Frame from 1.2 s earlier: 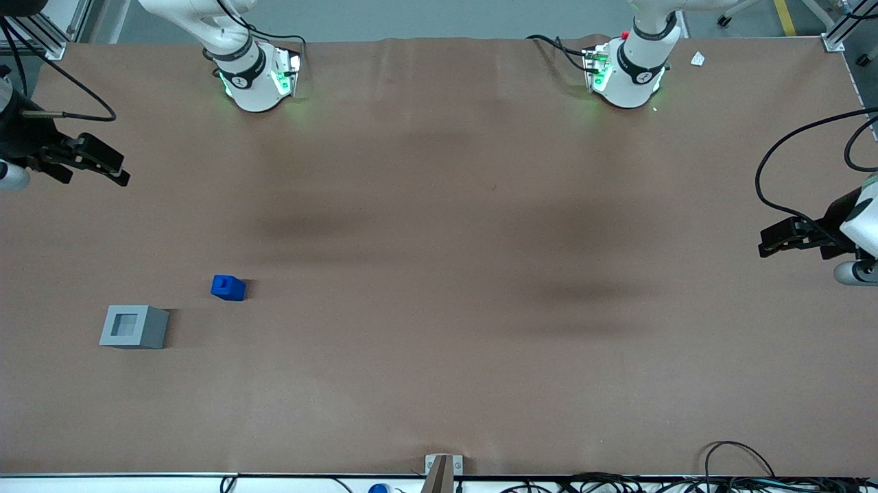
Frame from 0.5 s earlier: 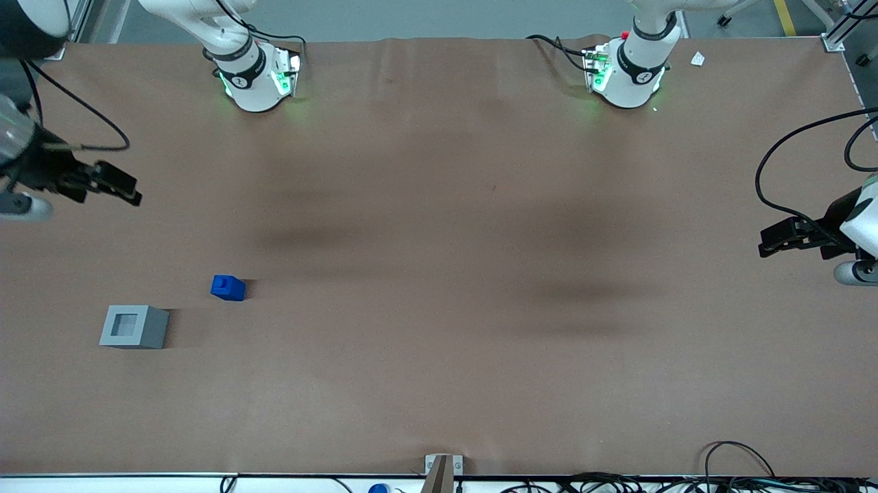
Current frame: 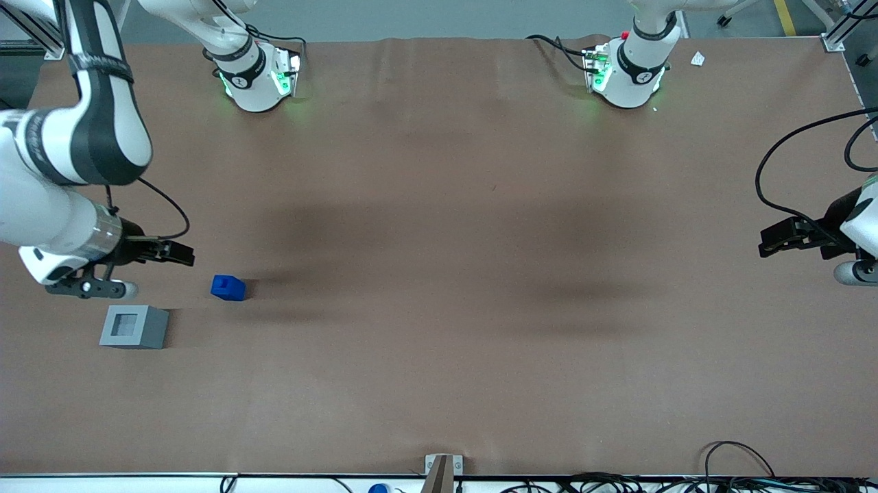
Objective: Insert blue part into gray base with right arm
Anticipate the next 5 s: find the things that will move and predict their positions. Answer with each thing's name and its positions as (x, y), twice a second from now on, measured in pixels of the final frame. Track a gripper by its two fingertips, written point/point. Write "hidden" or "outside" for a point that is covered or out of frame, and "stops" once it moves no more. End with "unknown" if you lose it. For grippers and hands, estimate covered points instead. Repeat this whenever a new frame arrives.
blue part: (228, 288) (228, 288) (228, 288) (225, 288) (185, 296) (152, 305) (122, 313) (115, 319) stops
gripper: (147, 259)/(190, 261) (184, 279)/(222, 282) (203, 284)/(237, 287) (215, 287)/(234, 288) (185, 291)/(204, 294) (121, 304)/(142, 305) (99, 313)/(120, 314) (97, 319)/(118, 320) stops

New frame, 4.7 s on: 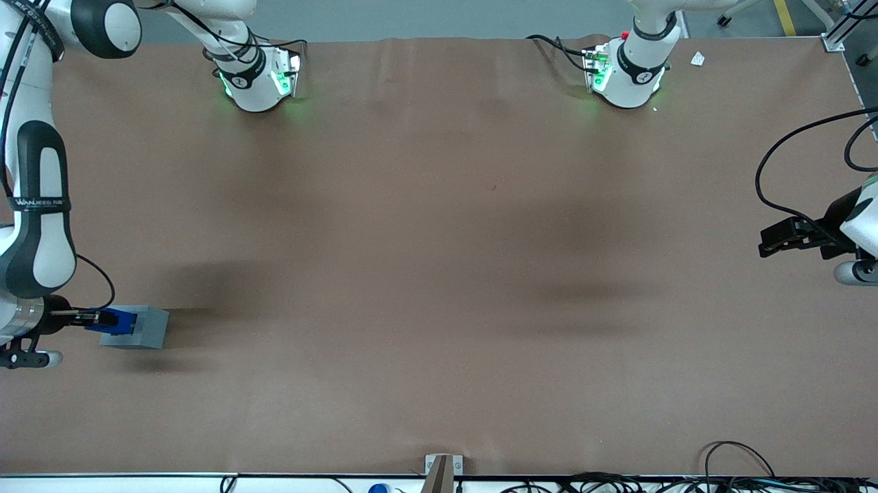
gripper: (94, 321)/(115, 321) (95, 322)/(116, 323) (97, 323)/(118, 323) (98, 323)/(119, 323) (99, 323)/(120, 323) (88, 323)/(124, 322) (88, 319)/(128, 317) (64, 280)/(113, 277) (49, 247)/(100, 245) (44, 221)/(97, 218) (50, 163)/(104, 159)

